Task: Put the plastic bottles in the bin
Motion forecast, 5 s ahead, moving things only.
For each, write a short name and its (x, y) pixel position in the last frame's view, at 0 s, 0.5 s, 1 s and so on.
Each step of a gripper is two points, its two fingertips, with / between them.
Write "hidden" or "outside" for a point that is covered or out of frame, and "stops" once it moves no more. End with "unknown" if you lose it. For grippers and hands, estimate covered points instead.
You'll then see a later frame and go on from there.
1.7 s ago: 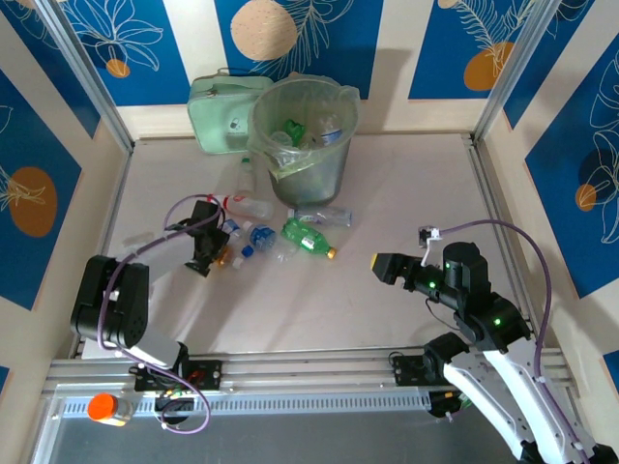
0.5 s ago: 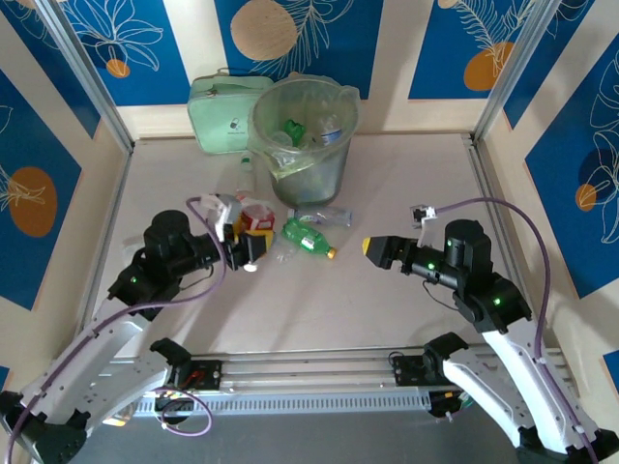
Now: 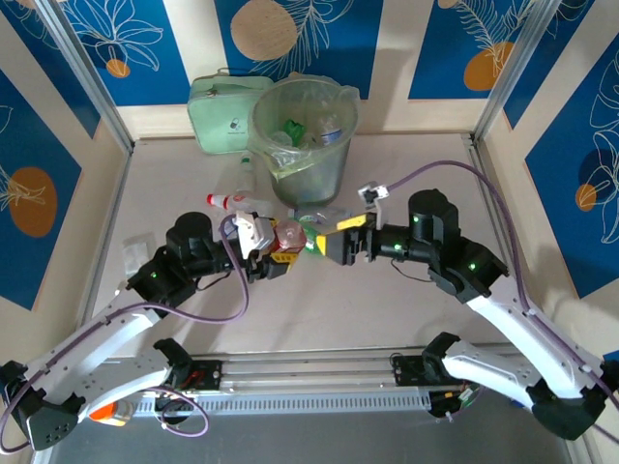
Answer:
orange drink bottle with red label: (284, 242) (284, 241) (283, 239) (295, 224) (334, 161) (324, 148) (311, 142) (304, 138) stops
robot's left gripper: (289, 232)/(297, 254) (290, 228)/(298, 250) (288, 228)/(297, 249) (276, 220)/(292, 250) (216, 210)/(243, 225) (215, 210)/(243, 222) (208, 211)/(236, 221) (208, 211)/(237, 222) (209, 211)/(240, 223) (214, 213)/(245, 225) (213, 222)/(250, 222)
robot's right gripper: (319, 237)/(340, 225) (274, 246)/(300, 229) (277, 240)/(293, 230) (285, 231)/(301, 222) (332, 156)/(349, 156) (322, 79)/(339, 82) (304, 127)/(321, 129) (292, 141)/(312, 141) (295, 117)/(326, 115) (317, 152)/(351, 145) (356, 247)/(383, 245)

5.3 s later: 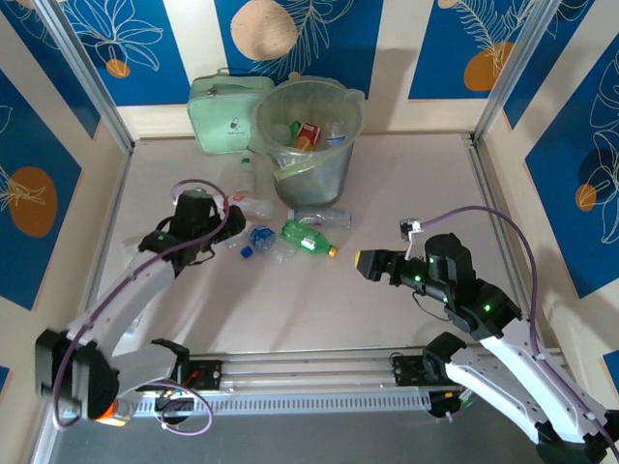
clear bottle with blue cap: (229, 228) (228, 230) (225, 233) (221, 228) (244, 213) (279, 243) (288, 257) (289, 258) (289, 257) (317, 225) (343, 153)
robot's left gripper: (205, 232)/(236, 217) (205, 236)/(232, 221) (215, 235)/(230, 225) (211, 228)/(224, 217) (239, 201)/(249, 195) (289, 231)/(296, 246) (299, 242)/(306, 262) (299, 243)/(307, 263) (297, 242)/(306, 262) (264, 217)/(286, 249) (214, 208)/(249, 225)
robot's right gripper: (359, 254)/(383, 253) (368, 264)/(390, 262) (368, 266)/(390, 265) (367, 267)/(390, 265) (360, 265)/(382, 264) (352, 252)/(373, 249) (310, 244)/(331, 232) (288, 252)/(305, 241) (290, 248)/(302, 240) (317, 220)/(330, 214) (362, 137)/(377, 139)

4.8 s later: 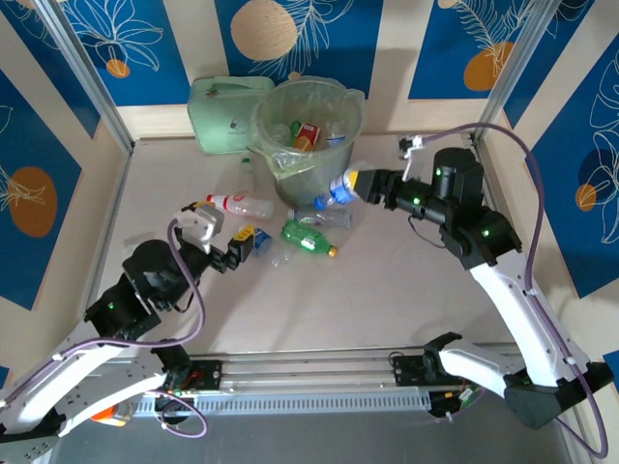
clear bottle with blue cap: (345, 186) (339, 104) (312, 102) (301, 132) (300, 151) stops
robot's left gripper: (218, 206)/(251, 225) (216, 210)/(250, 227) (223, 213)/(255, 230) (228, 215)/(259, 233) (230, 216)/(261, 233) (227, 214)/(259, 232) (204, 210)/(241, 212) (202, 186)/(230, 174) (225, 179)/(252, 171) (234, 187)/(254, 181) (232, 182)/(248, 179)
robot's right gripper: (353, 176)/(368, 176) (353, 92)/(368, 96) (317, 86)/(331, 92) (295, 120)/(313, 126) (304, 101)/(327, 108) (303, 101)/(331, 99) (337, 180)/(362, 177) (358, 228)/(380, 225) (353, 232)/(375, 231) (351, 226)/(373, 226) (354, 225)/(375, 225)

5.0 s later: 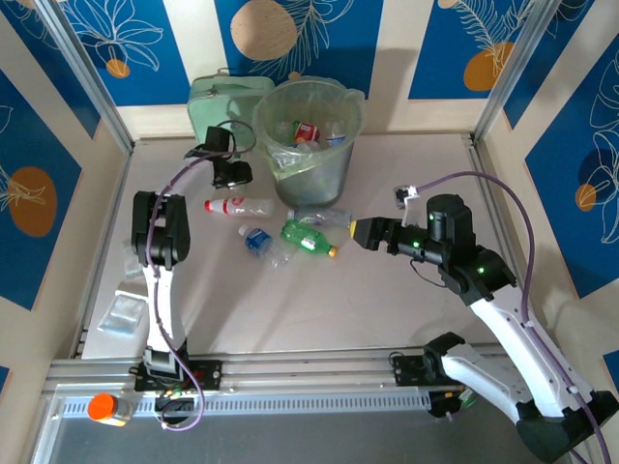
clear bottle with white cap and green neck band: (238, 176) (221, 158) (271, 189) (295, 235) (295, 238) (295, 237) (294, 236) (297, 207) (301, 158) (305, 110) (307, 102)
robot's left gripper: (231, 181)/(247, 178) (212, 159)/(230, 154) (272, 199)/(284, 210) (297, 241)/(303, 259) (296, 240)/(304, 258) (294, 236)/(302, 254) (292, 233)/(305, 258) (245, 209)/(272, 240) (233, 216)/(262, 238) stops
robot's right gripper: (354, 225)/(375, 225) (366, 232)/(386, 230) (353, 242)/(372, 236) (310, 213)/(333, 205) (303, 214)/(318, 209) (310, 219)/(323, 216) (309, 219)/(318, 217) (327, 187)/(337, 186) (368, 100)/(379, 104) (338, 65)/(348, 69) (312, 83)/(322, 86)

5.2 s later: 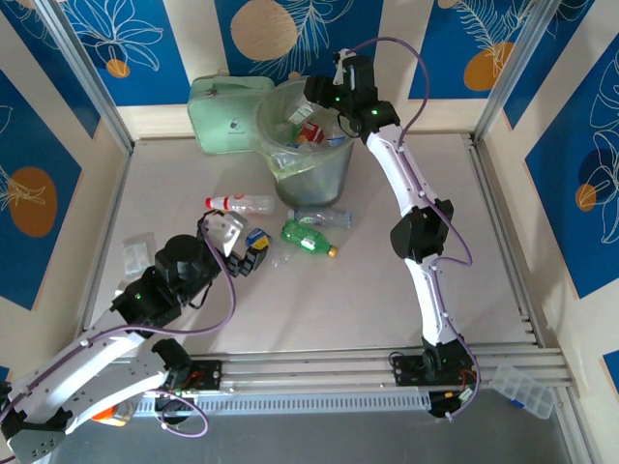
clear bottle with red cap: (243, 204) (243, 204) (243, 204) (243, 204) (243, 204) (243, 204) (243, 204) (244, 201) (231, 185) (236, 191) (266, 206)
robot's left gripper: (233, 215)/(264, 236) (230, 214)/(262, 234) (225, 212)/(259, 232) (207, 214)/(243, 209) (197, 233)/(219, 205) (214, 214)/(226, 185) (224, 218)/(232, 194) (231, 205)/(235, 191) (216, 185)/(219, 171) (217, 183)/(221, 173) (260, 184)/(264, 183)
robot's right gripper: (310, 85)/(329, 88) (328, 63)/(352, 66) (328, 82)/(337, 83) (345, 102)/(357, 102) (389, 199)/(404, 202) (401, 233)/(415, 236) (398, 229)/(412, 233) (395, 226)/(408, 230) (393, 230)/(405, 233) (356, 239)/(371, 238) (311, 214)/(330, 203)

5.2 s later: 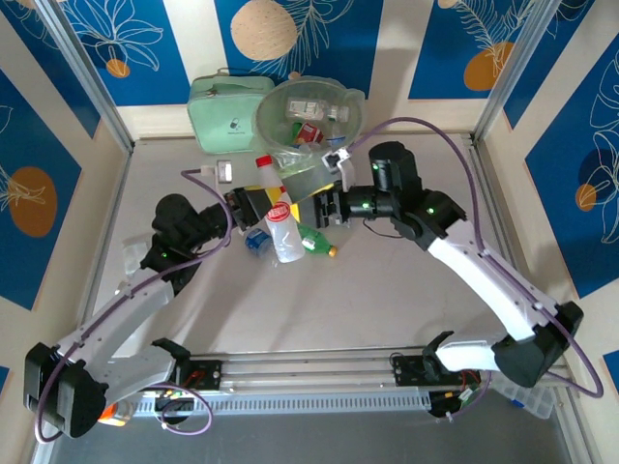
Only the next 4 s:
clear bottle with red cap: (280, 213) (295, 189) (310, 166) (325, 125) (328, 91) (311, 123) (306, 136) stops
robot's left gripper: (275, 188)/(278, 190) (279, 187)/(282, 190) (275, 184)/(283, 191) (219, 185)/(248, 196) (223, 203)/(253, 211) (221, 203)/(251, 210) (217, 202)/(249, 209) (208, 214)/(242, 206) (222, 251)/(246, 228)
robot's right gripper: (293, 209)/(310, 198) (277, 221)/(286, 214) (280, 219)/(285, 215) (332, 118)/(345, 113) (323, 104)/(336, 98) (304, 122)/(326, 106) (307, 114)/(319, 107) (311, 120)/(329, 112) (368, 208)/(386, 203)

